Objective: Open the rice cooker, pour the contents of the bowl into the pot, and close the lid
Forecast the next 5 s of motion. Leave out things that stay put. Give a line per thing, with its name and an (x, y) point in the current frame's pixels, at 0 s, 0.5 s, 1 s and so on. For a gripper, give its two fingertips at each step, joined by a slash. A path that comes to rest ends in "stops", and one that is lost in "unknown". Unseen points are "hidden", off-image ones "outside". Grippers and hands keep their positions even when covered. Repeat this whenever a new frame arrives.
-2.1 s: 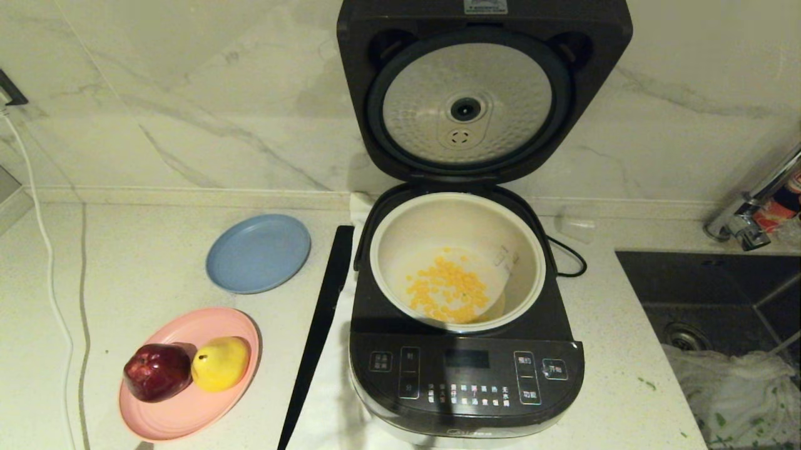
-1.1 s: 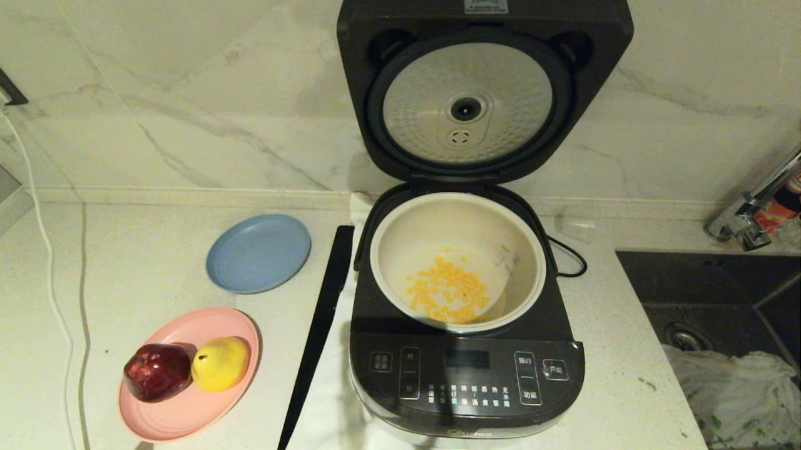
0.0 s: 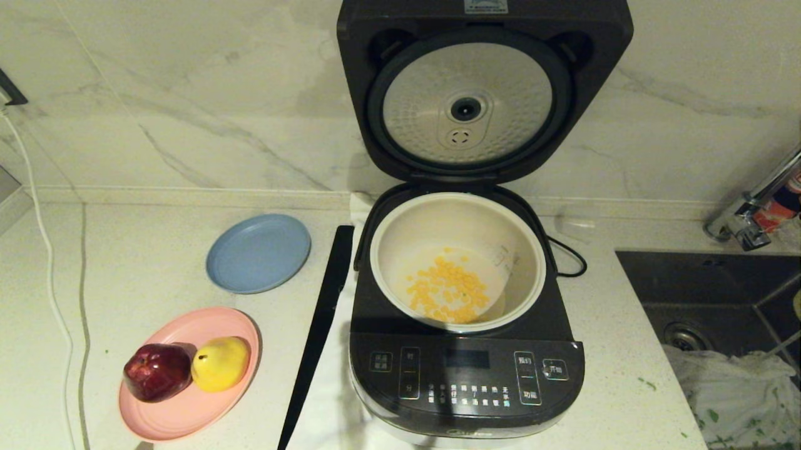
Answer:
yellow bowl: hidden (763, 290) (738, 301) (706, 292) (651, 263) (573, 230) (503, 200) (481, 190) (471, 196) (477, 193) (475, 182)
robot's right gripper: outside outside (756, 325)/(758, 326) (727, 324)/(728, 325) (678, 261)/(679, 262) (591, 222)/(592, 223) (529, 213)/(530, 214) (510, 204)/(511, 205) (500, 206)/(501, 206) (506, 202)/(507, 202) (508, 174)/(509, 174)

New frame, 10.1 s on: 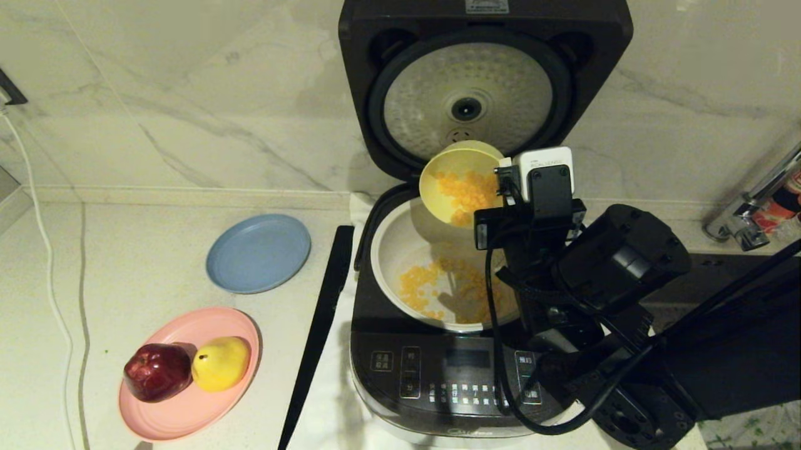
yellow bowl: (464, 185) (469, 180) (487, 195) (509, 213) (581, 244) (700, 244) hidden hidden hidden hidden hidden
robot's right gripper: (503, 178)/(505, 178) (508, 174)/(510, 174) (500, 171)/(502, 171) (534, 232)/(535, 233) (595, 257)/(597, 257) (730, 269)/(731, 270) outside outside outside outside outside

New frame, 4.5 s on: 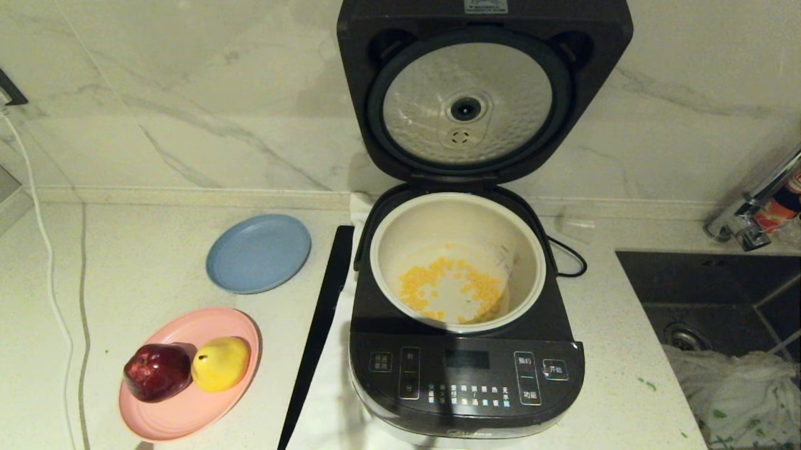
yellow bowl: hidden hidden hidden hidden hidden (794, 300) (772, 300) (728, 313) (678, 307) (614, 269) (550, 231)
robot's right gripper: outside outside outside outside outside outside (789, 326)/(791, 327) (753, 343)/(754, 344) (697, 321)/(698, 322) (638, 282)/(639, 283) (578, 242)/(579, 243)

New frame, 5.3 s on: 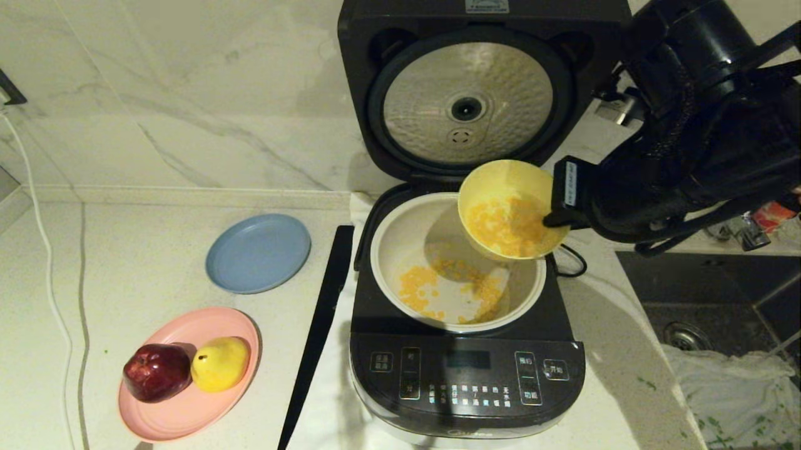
yellow bowl: (513, 211) (484, 191) (473, 190) (471, 190) (468, 196) (466, 201) (465, 202) (463, 204) (461, 204) (463, 201) (470, 195)
robot's right gripper: (543, 224)/(544, 225) (520, 200)/(521, 201) (505, 198)/(506, 198) (498, 198)/(499, 198) (505, 181)/(507, 181) (503, 192)/(505, 192) (508, 187)/(509, 187) (500, 197)/(502, 197) (494, 211)/(496, 210) (499, 204)/(501, 203) (507, 201)/(508, 201)

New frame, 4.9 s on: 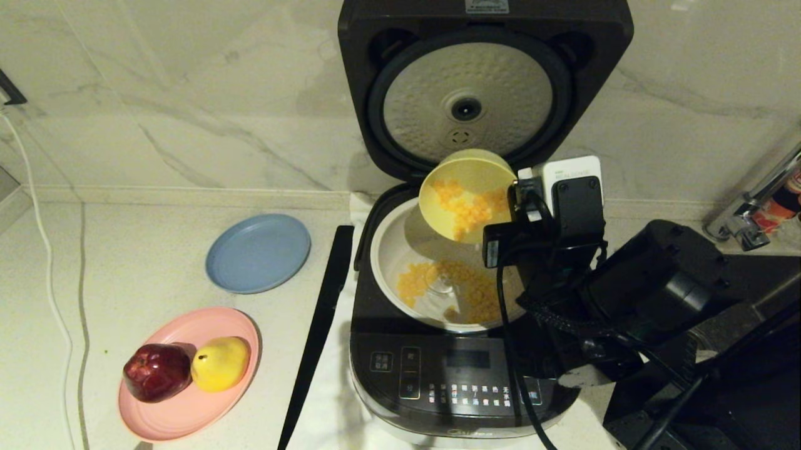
yellow bowl: (469, 196) (474, 190) (478, 184) (481, 179) (475, 180) (473, 182) (474, 188) (479, 204) (482, 200) stops
robot's right gripper: (509, 190)/(511, 189) (517, 196)/(519, 196) (521, 192)/(523, 192) (519, 177)/(520, 176) (508, 196)/(510, 196) (514, 183)/(516, 183) (516, 180)/(518, 180) (518, 196)/(519, 195) (517, 202)/(519, 202) (523, 187)/(525, 187) (529, 181)/(530, 181)

